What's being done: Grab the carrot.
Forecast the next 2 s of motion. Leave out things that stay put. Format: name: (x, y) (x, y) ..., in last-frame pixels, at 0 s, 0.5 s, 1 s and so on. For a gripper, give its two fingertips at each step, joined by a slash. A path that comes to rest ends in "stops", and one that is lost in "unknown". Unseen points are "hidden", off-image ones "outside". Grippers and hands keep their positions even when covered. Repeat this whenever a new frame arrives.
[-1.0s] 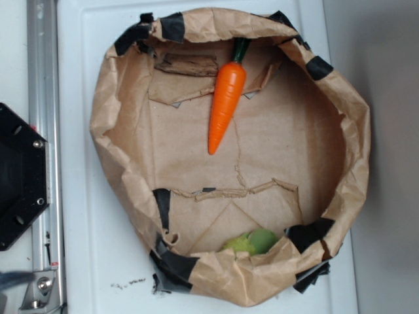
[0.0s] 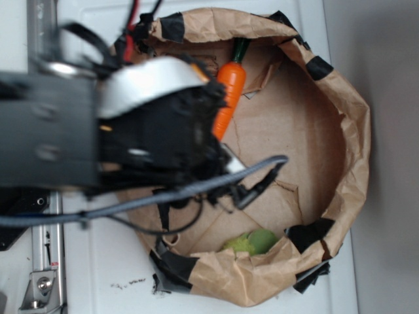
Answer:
orange toy carrot: (227, 97) (227, 97) (227, 97) (236, 131) (245, 165)
black robot gripper: (226, 160)/(187, 105) (252, 135)/(207, 87) (250, 110)/(208, 73) (255, 145)/(226, 109) (261, 179)/(244, 144)

